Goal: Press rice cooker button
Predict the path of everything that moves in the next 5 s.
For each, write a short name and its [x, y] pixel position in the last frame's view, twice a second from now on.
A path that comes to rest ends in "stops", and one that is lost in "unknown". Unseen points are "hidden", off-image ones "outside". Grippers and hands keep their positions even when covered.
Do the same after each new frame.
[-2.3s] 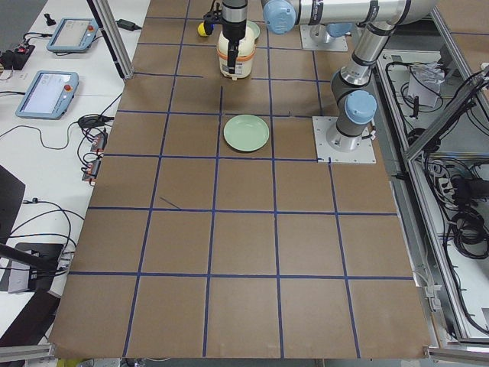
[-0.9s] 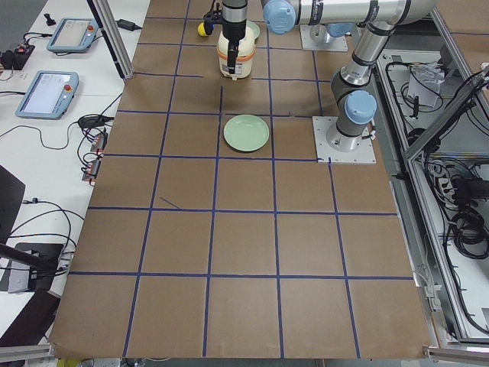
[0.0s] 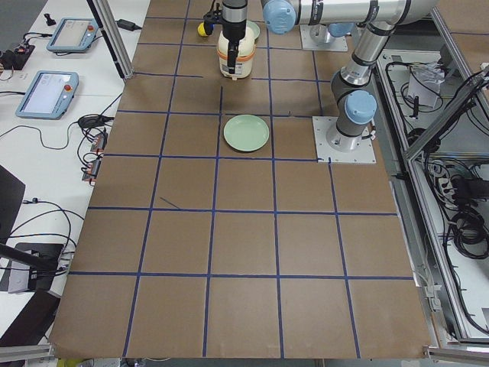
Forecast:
white rice cooker lid: [236, 40] [236, 40] [236, 40] [236, 40] [236, 40] [236, 40] [236, 40] [236, 36] [236, 31] stops

